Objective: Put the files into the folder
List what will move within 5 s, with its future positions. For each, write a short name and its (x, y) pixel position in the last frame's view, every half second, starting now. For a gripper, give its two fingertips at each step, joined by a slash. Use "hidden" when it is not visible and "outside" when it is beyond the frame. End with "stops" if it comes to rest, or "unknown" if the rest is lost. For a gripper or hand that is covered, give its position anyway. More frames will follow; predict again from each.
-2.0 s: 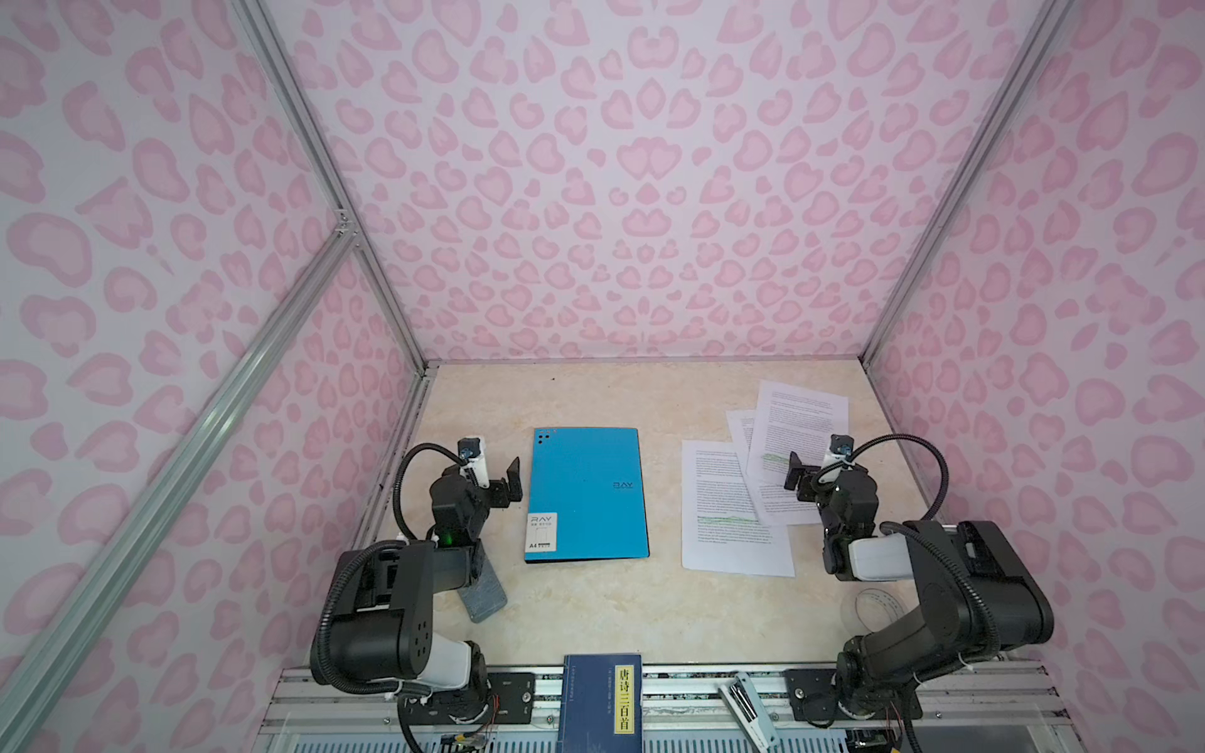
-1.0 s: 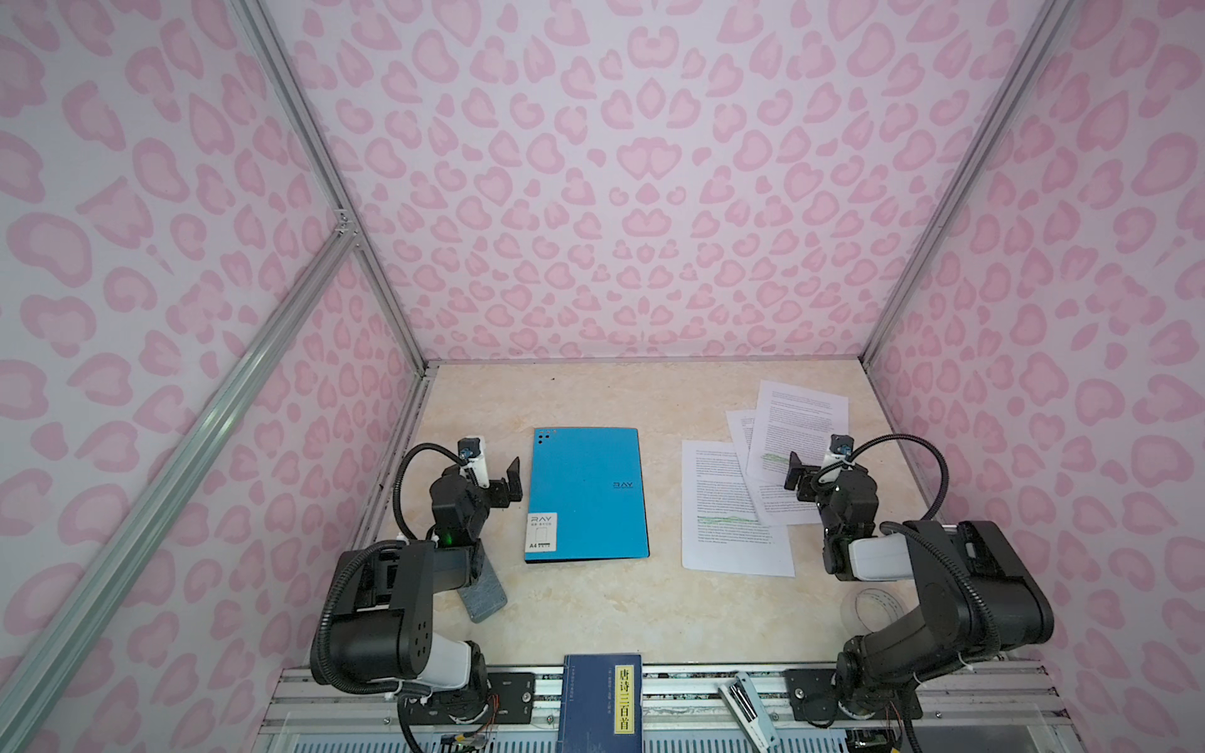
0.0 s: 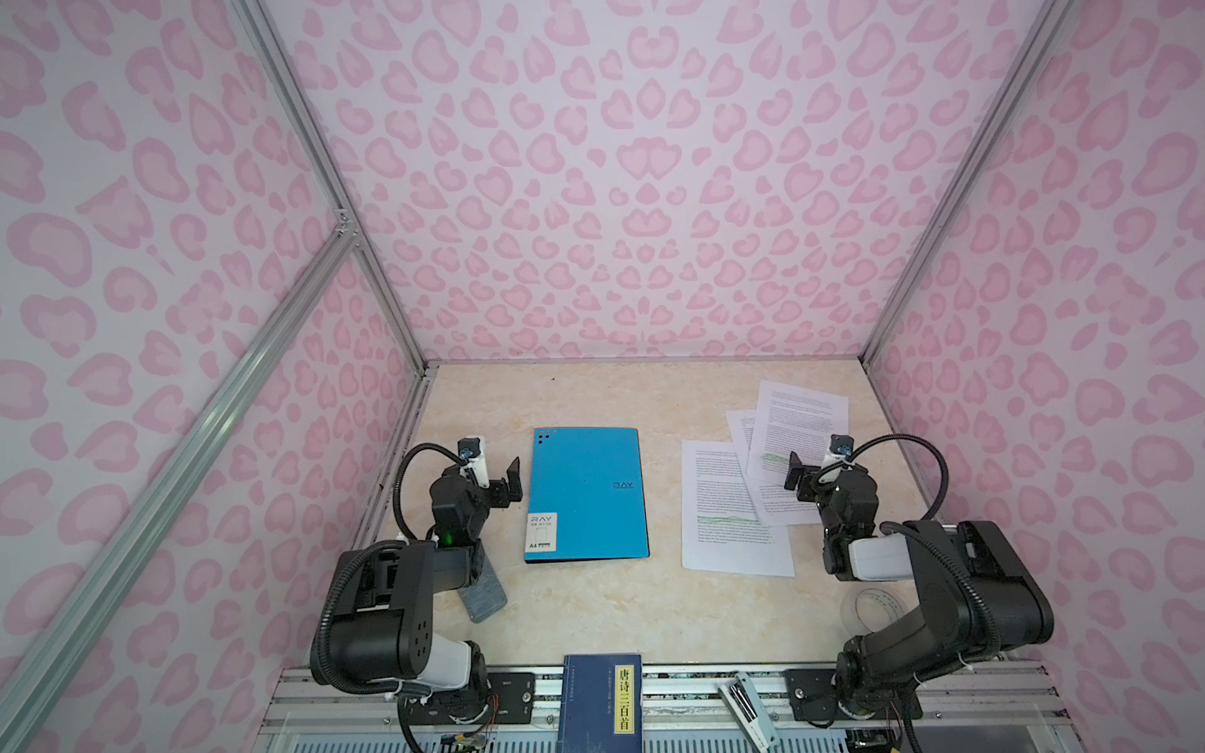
robot's left gripper: (472, 460)/(517, 460) (472, 459)/(517, 460) (457, 418)/(507, 422) (462, 446)/(508, 475) (502, 505)/(525, 552) (541, 519)/(547, 569) (547, 522)/(552, 569) (548, 516)/(557, 560) (544, 507)/(560, 547) stops
robot's right gripper: (793, 454)/(840, 458) (794, 454)/(840, 458) (806, 438)/(856, 446) (775, 440)/(819, 455) (723, 509)/(770, 517) (688, 534)/(735, 534) (699, 532)/(745, 537) (722, 526)/(762, 537) (705, 530)/(742, 540) (662, 524)/(697, 530) (639, 525)/(671, 530)

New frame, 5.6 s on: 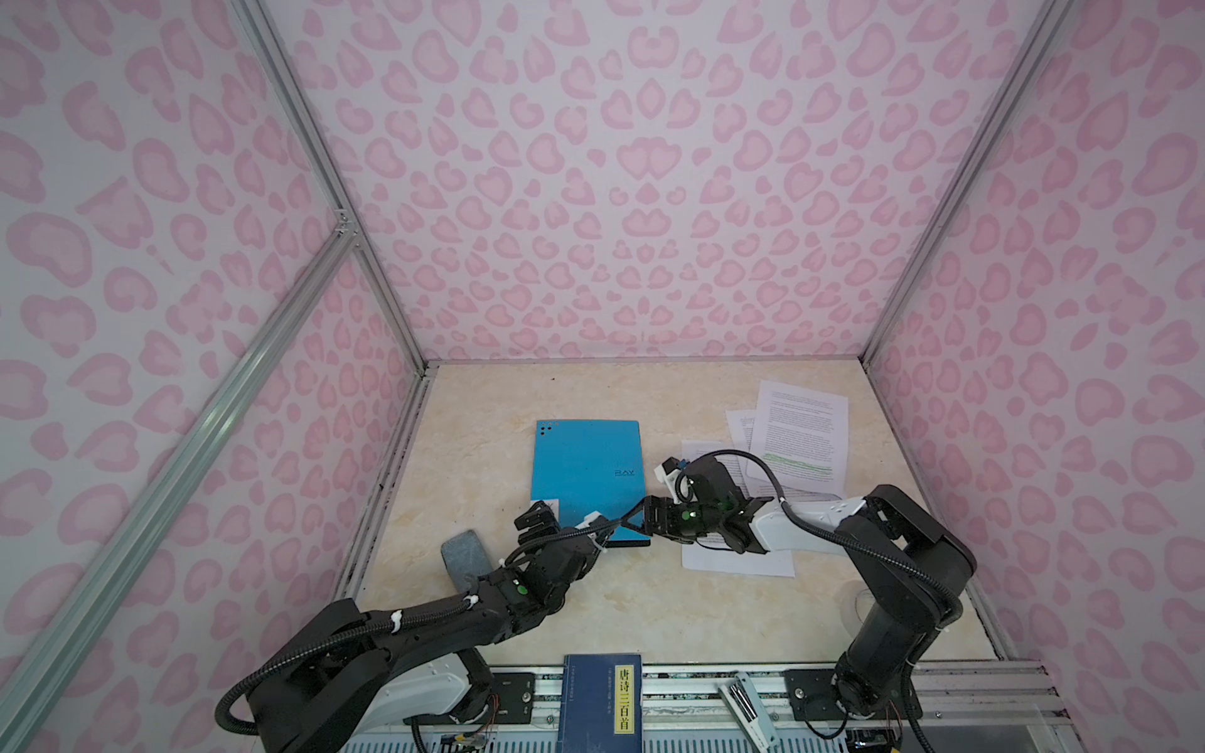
blue folder with black interior: (589, 484) (587, 483) (585, 481) (584, 479) (577, 475) (571, 476) (564, 474) (557, 471) stops
robot's left gripper: (539, 502)/(560, 540) (540, 503)/(561, 540) (540, 512)/(565, 555) (504, 458)/(551, 481) (514, 423)/(560, 428) (502, 419)/(547, 417) (477, 432)/(520, 423) (471, 441)/(504, 436) (472, 448)/(495, 446) (486, 447)/(488, 447) (490, 449)/(492, 449)
robot's right gripper: (622, 521)/(650, 528) (614, 516)/(638, 524) (611, 507)/(631, 518) (592, 495)/(612, 502) (545, 478)/(566, 479) (503, 478)/(521, 482) (496, 482)/(512, 487) (522, 480)/(539, 487) (538, 488)/(563, 490) (549, 500)/(579, 500) (568, 506)/(608, 499)

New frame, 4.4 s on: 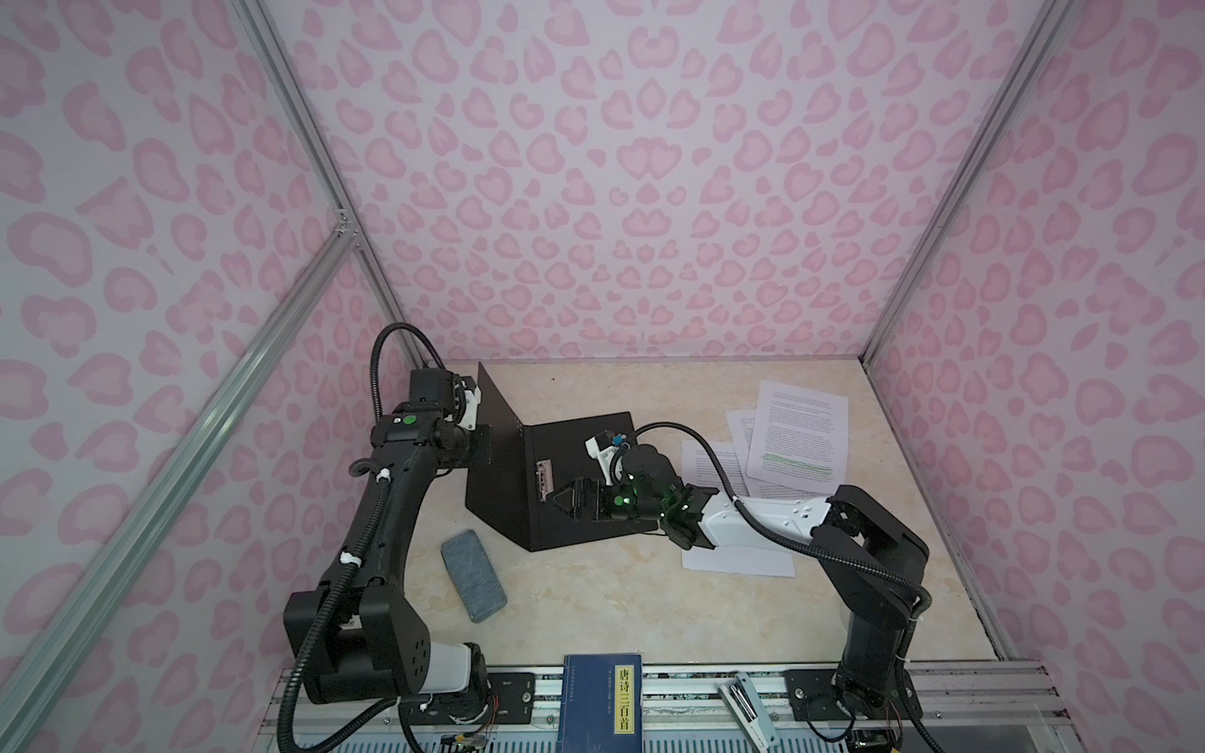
blue folder with black interior: (552, 473) (554, 476) (561, 484) (569, 490) stops
robot's left gripper: (482, 451)/(487, 450) (490, 446)/(493, 445) (492, 460)/(495, 459) (497, 467)/(500, 466) stops
robot's right gripper: (547, 499)/(575, 499) (564, 504)/(602, 499) (575, 514)/(606, 504) (562, 516)/(584, 508) (567, 516)/(579, 513) stops

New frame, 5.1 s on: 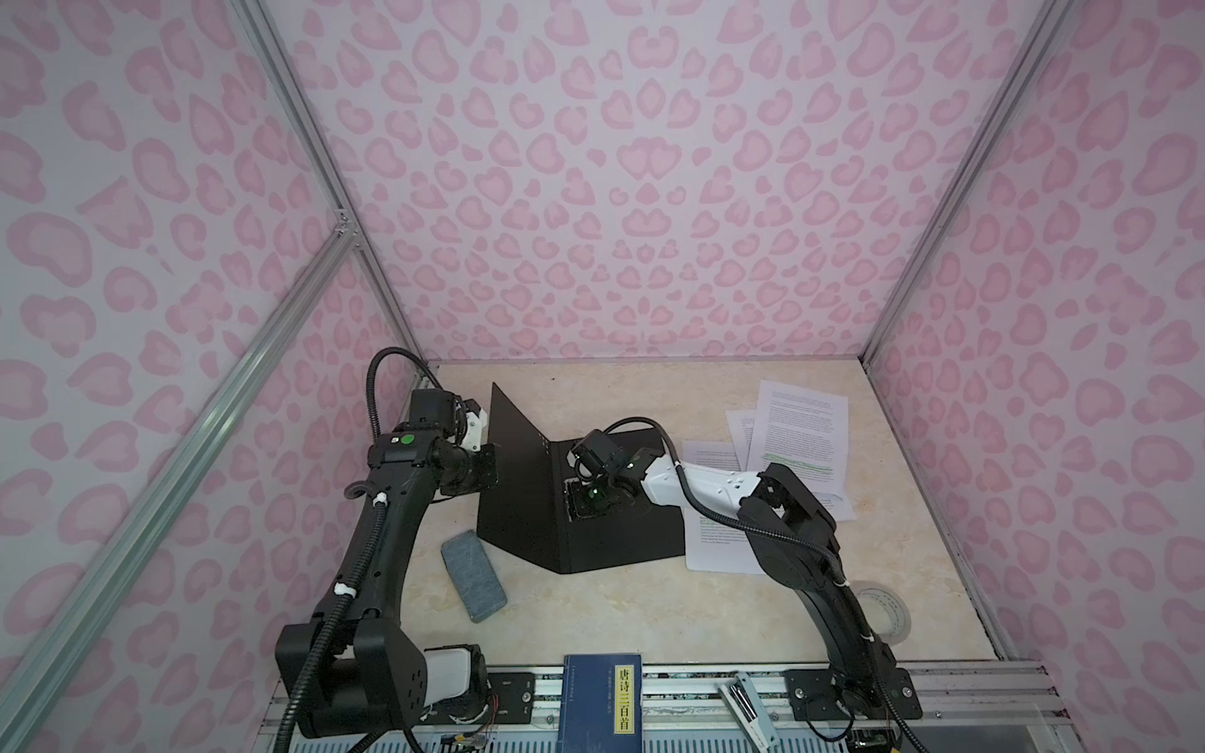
robot's left gripper: (498, 476)/(500, 475) (498, 476)/(501, 475) (498, 475)/(501, 474) (499, 475)/(501, 474) (499, 474)/(502, 474) (499, 474)/(501, 474) (494, 469)/(496, 469) (485, 461)/(487, 460) (474, 467)/(482, 465) (451, 488)/(468, 483) (438, 497)/(469, 487)
robot's right gripper: (571, 510)/(572, 510) (560, 503)/(570, 502) (564, 499)/(574, 497) (562, 506)/(566, 506) (560, 487)/(565, 487) (552, 467)/(562, 466) (603, 506)/(614, 504) (625, 522)/(638, 521) (671, 501)/(689, 500) (702, 512)/(720, 512) (703, 512)/(721, 513)

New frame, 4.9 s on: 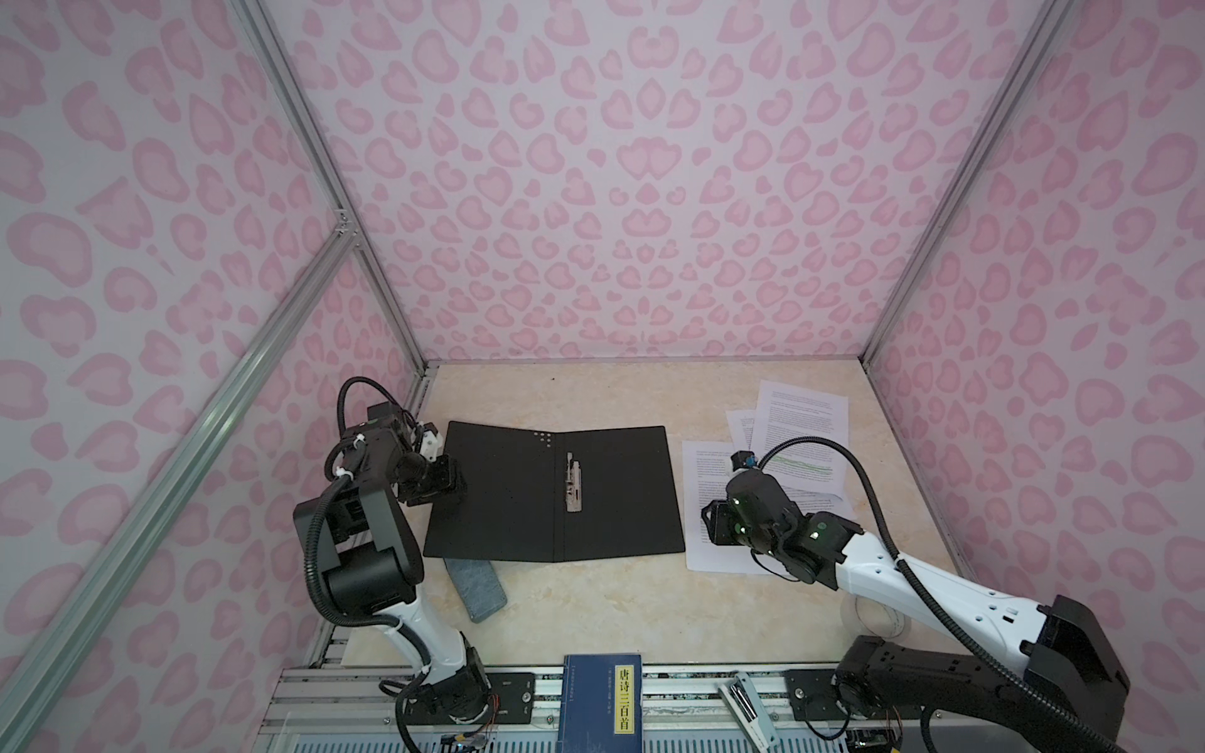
printed sheet with green highlight: (798, 439) (798, 439) (798, 439) (798, 439) (799, 444) (800, 449) (797, 465) (789, 461) (742, 428) (664, 442) (639, 477)
robot's left gripper: (439, 498)/(466, 490) (422, 489)/(466, 477) (430, 472)/(475, 462) (519, 465)/(557, 473) (558, 474)/(592, 481) (552, 482)/(587, 491) (544, 485)/(581, 497) (542, 484)/(581, 493) (518, 475)/(561, 481) (496, 476)/(540, 476) (499, 480)/(543, 479)
robot's right gripper: (703, 512)/(721, 513) (718, 500)/(744, 502) (769, 482)/(801, 487) (812, 454)/(844, 464) (824, 454)/(853, 467) (825, 462)/(842, 469) (831, 485)/(837, 487) (824, 472)/(825, 472) (749, 433)/(749, 434) (678, 447)/(679, 447) (665, 477)/(665, 478)

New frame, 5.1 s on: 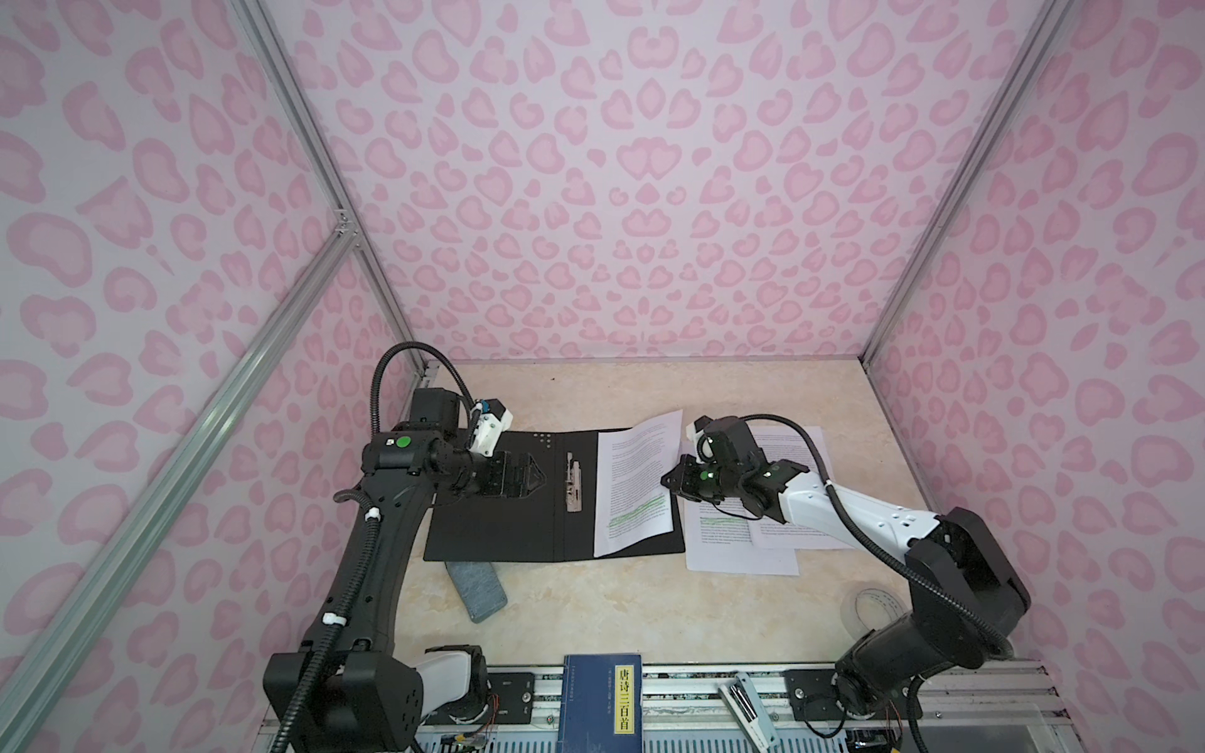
robot's right gripper: (662, 480)/(663, 480) (652, 480)/(652, 480) (646, 473)/(647, 473) (643, 468)/(644, 468) (646, 484)/(646, 485) (649, 493)/(661, 499) (663, 510)/(677, 512) (667, 522)/(668, 522) stops

